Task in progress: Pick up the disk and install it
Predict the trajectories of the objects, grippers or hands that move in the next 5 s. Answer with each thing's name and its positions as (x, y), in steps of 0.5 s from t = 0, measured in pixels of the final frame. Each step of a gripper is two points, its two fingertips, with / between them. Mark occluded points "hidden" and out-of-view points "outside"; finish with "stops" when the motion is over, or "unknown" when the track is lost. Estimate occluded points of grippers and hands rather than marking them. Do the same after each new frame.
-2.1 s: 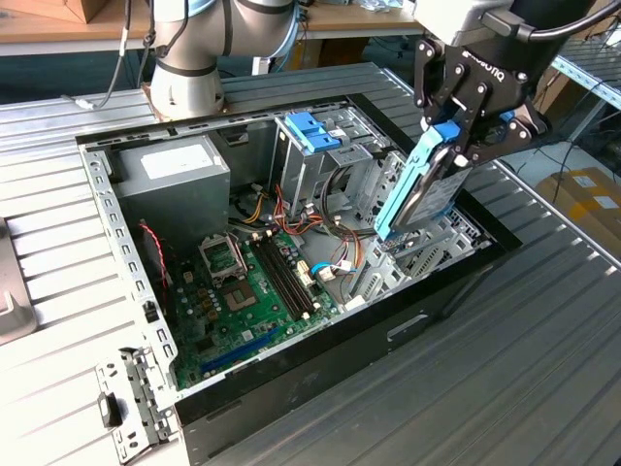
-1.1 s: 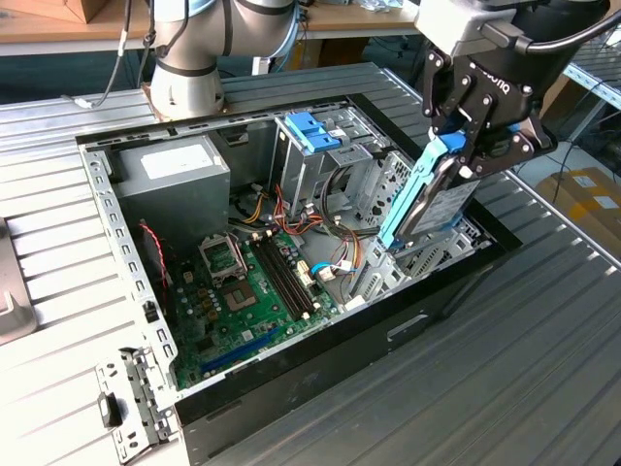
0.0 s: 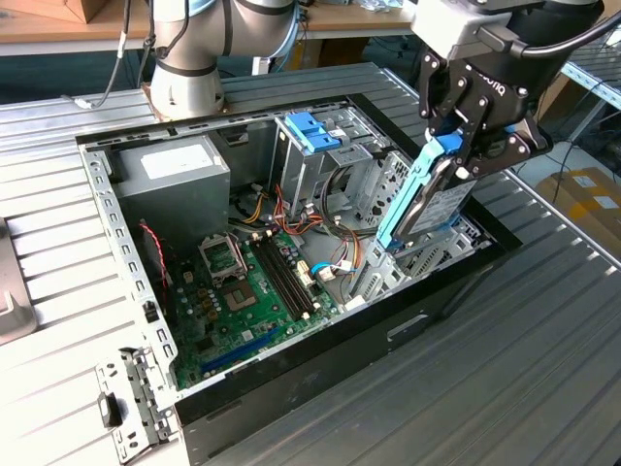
hard disk in blue caddy: (443, 187) (445, 189) (446, 191) (445, 192) (444, 193) (443, 194) (441, 196) (440, 198) (439, 200) (437, 203) (436, 205)
gripper: (435, 162)/(452, 181) (436, 163)/(453, 182) (438, 165)/(454, 184) (437, 165)/(454, 184) (435, 168)/(452, 186) (434, 170)/(451, 188) (432, 173)/(449, 192) (431, 176)/(447, 194) (429, 179)/(445, 197) (427, 182)/(443, 200) (425, 185)/(441, 203)

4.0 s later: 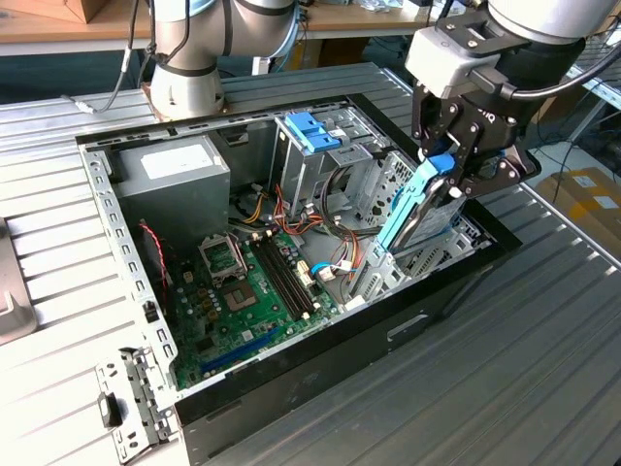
hard disk in blue caddy: (439, 200) (437, 203) (436, 205) (435, 208) (425, 222) (403, 251) (399, 257) stops
gripper: (429, 179)/(445, 197) (427, 182)/(443, 200) (425, 185)/(441, 203) (425, 185)/(441, 203) (425, 185)/(441, 204) (423, 183)/(443, 206) (425, 178)/(446, 202) (429, 181)/(442, 196) (440, 188)/(440, 188) (450, 185)/(451, 186) (450, 187)/(450, 187)

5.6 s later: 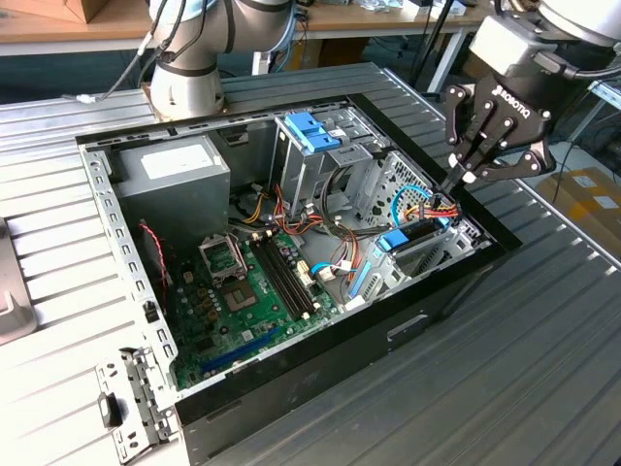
gripper: (456, 184)/(456, 184) (464, 178)/(464, 179) (476, 174)/(476, 174) (483, 172)/(484, 172) (485, 171)/(485, 171) (486, 171)/(486, 171) (486, 170)/(487, 171) (480, 163)/(495, 177) (479, 160)/(501, 182) (480, 166)/(503, 188) (475, 169)/(499, 191)

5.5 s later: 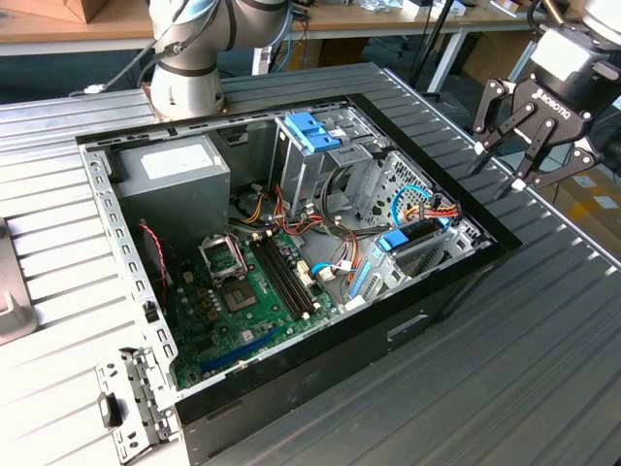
gripper: (476, 169)/(500, 191) (484, 167)/(507, 188) (486, 166)/(509, 187) (485, 167)/(508, 188) (480, 172)/(503, 193) (473, 177)/(496, 199) (471, 180)/(493, 201) (467, 182)/(489, 204) (459, 194)/(481, 215) (452, 204)/(475, 224) (453, 202)/(476, 223)

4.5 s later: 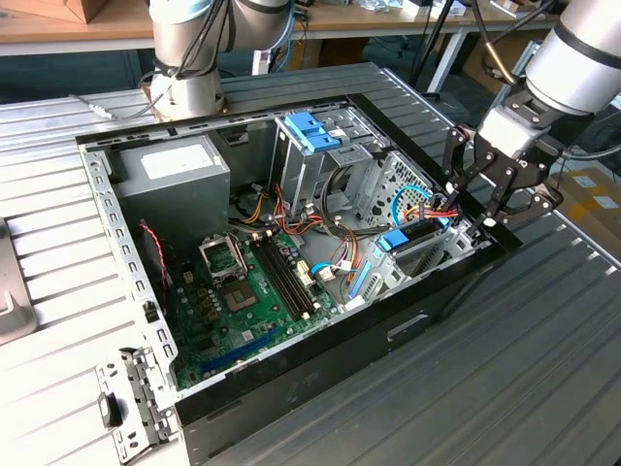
gripper: (452, 204)/(475, 224) (453, 202)/(476, 223) (457, 207)/(480, 228) (455, 206)/(478, 226) (453, 204)/(477, 225) (452, 206)/(475, 227) (452, 207)/(475, 227) (454, 209)/(472, 225) (459, 214)/(467, 221) stops

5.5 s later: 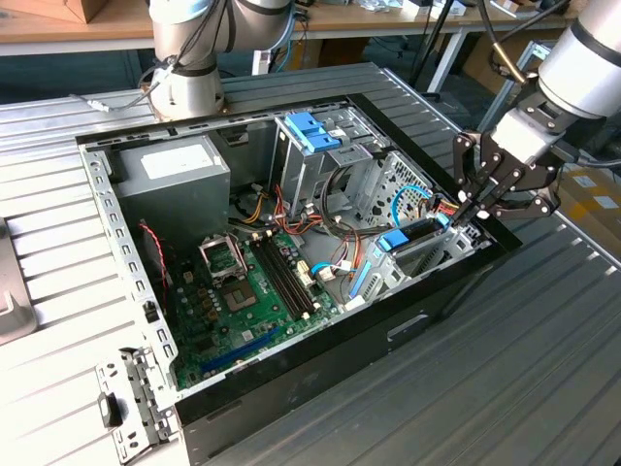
gripper: (464, 212)/(468, 215) (460, 213)/(464, 217) (452, 217)/(456, 220) (449, 219)/(453, 222) (449, 219)/(453, 222) (445, 215)/(457, 226) (444, 215)/(457, 226) (446, 212)/(459, 223) (450, 207)/(463, 218) (456, 205)/(469, 215) (459, 204)/(472, 214)

